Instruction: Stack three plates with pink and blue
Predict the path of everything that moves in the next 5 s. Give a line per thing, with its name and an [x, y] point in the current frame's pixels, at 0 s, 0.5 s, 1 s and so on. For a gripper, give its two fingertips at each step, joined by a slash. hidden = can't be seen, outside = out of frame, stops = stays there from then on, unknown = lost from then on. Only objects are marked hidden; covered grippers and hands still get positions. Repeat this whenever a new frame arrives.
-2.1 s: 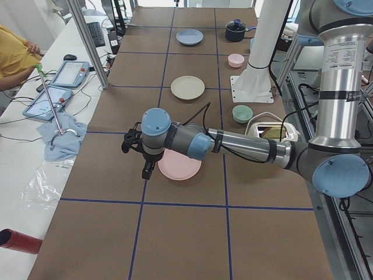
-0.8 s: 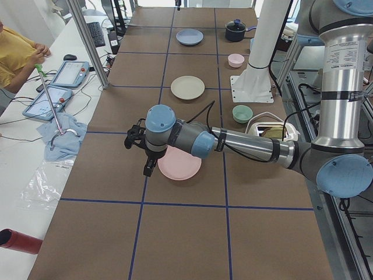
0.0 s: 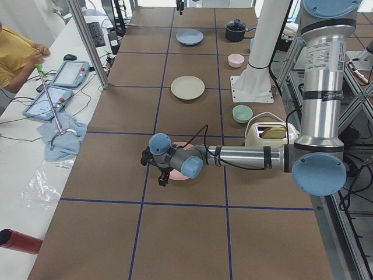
pink plate: [180, 163] [180, 160] [180, 155] [183, 127] [185, 100] [187, 82] [187, 84] [187, 86] stops
left gripper: [161, 185]/[164, 185] [163, 186]/[166, 187] [165, 185]/[169, 185] [169, 151]/[173, 152] [174, 118]/[176, 119] [177, 95]/[179, 97] [178, 95]/[180, 96] [179, 94]/[181, 95] [180, 92]/[182, 93] [180, 89]/[182, 91] [180, 89]/[182, 90]
right gripper: [180, 15]/[182, 15] [180, 15]/[182, 15] [180, 16]/[182, 16] [180, 16]/[182, 16] [180, 16]/[181, 16] [180, 17]/[182, 17] [181, 21]/[183, 21] [182, 24]/[184, 24] [183, 28]/[185, 27] [183, 33]/[184, 32] [182, 33]/[184, 32]

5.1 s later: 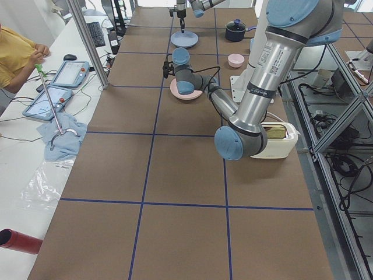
blue plate: [184, 39] [182, 44] [179, 49] [181, 56] [187, 66] [187, 74] [187, 81] [187, 86] stops
left gripper: [180, 89]/[182, 90] [173, 100]/[175, 100] [166, 110]/[168, 111] [161, 118]/[163, 119] [157, 123]/[160, 123] [154, 127]/[157, 128] [151, 132]/[154, 133] [140, 147]/[143, 149] [126, 170]/[130, 171] [127, 178]/[130, 180] [127, 187]/[130, 189]
right gripper: [182, 33]/[184, 32] [181, 38]/[182, 37] [180, 42]/[181, 41] [183, 50]/[184, 48] [188, 57]/[189, 56] [185, 54]/[186, 52] [181, 51]/[184, 49] [179, 40]/[182, 38] [178, 26]/[180, 25] outside outside

